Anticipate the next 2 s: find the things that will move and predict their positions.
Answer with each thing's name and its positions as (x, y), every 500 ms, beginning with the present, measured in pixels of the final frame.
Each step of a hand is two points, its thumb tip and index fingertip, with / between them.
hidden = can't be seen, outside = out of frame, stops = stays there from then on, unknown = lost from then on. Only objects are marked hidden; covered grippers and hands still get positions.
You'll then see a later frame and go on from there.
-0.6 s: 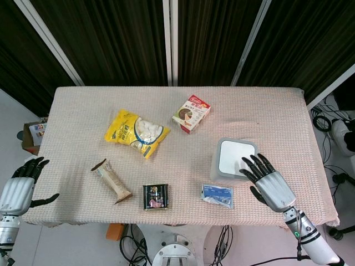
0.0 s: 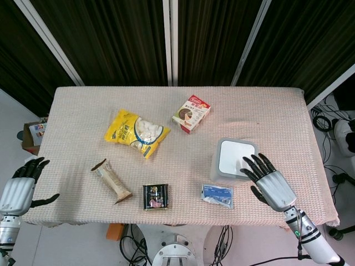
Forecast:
right robot hand: (251, 187)/(241, 170) (251, 187)/(241, 170) (252, 187)/(241, 170) (251, 186)/(240, 167) (252, 183)/(241, 158)

